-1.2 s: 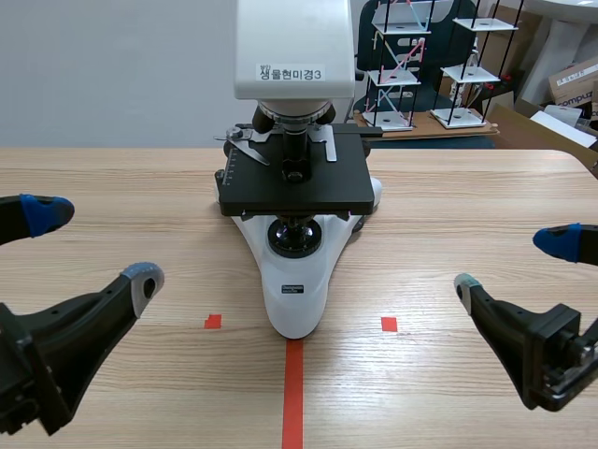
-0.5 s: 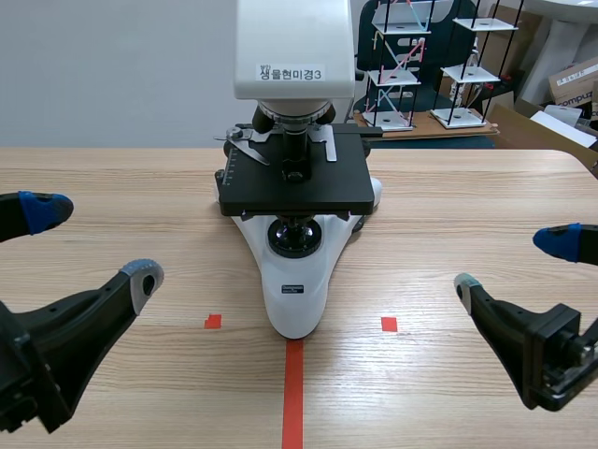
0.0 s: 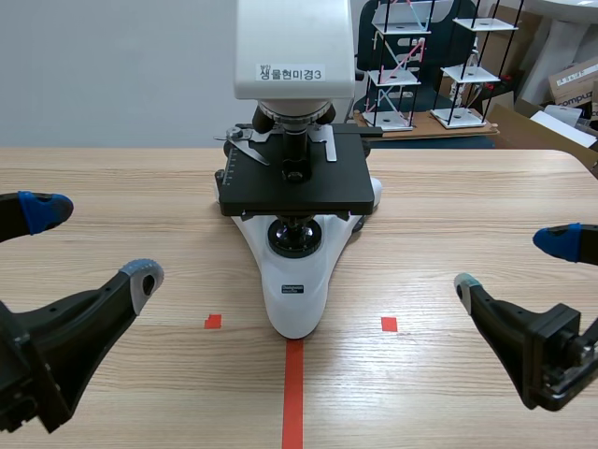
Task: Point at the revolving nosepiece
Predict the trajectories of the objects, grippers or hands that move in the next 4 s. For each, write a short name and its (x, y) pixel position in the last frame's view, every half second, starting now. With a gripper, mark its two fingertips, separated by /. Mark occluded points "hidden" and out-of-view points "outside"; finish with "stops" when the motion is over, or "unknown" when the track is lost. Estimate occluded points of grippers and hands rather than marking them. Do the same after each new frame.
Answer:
robot's right gripper: (479, 283)/(552, 242) (497, 274)/(540, 249) (516, 104)/(516, 103) (462, 91)/(462, 91) (421, 80)/(421, 79) (378, 101)/(378, 101) stops

